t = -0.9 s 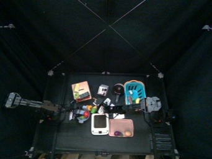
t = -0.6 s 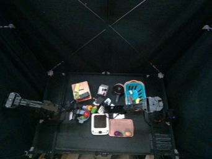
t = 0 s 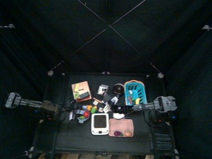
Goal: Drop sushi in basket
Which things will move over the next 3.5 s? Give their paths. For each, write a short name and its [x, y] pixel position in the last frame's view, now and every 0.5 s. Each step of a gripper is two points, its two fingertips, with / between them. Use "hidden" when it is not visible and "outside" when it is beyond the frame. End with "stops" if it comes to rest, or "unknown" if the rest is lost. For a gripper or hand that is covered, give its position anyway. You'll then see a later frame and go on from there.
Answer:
white slotted spatula: [110, 105] [120, 101] [135, 96] [138, 94] [137, 93] stops
robot's right gripper: [100, 104]/[104, 100] [111, 99]/[115, 95] [125, 91]/[131, 90] [130, 90]/[135, 90] [130, 89]/[135, 90] [130, 90]/[136, 91] [129, 89]/[135, 90] [127, 89]/[134, 90]

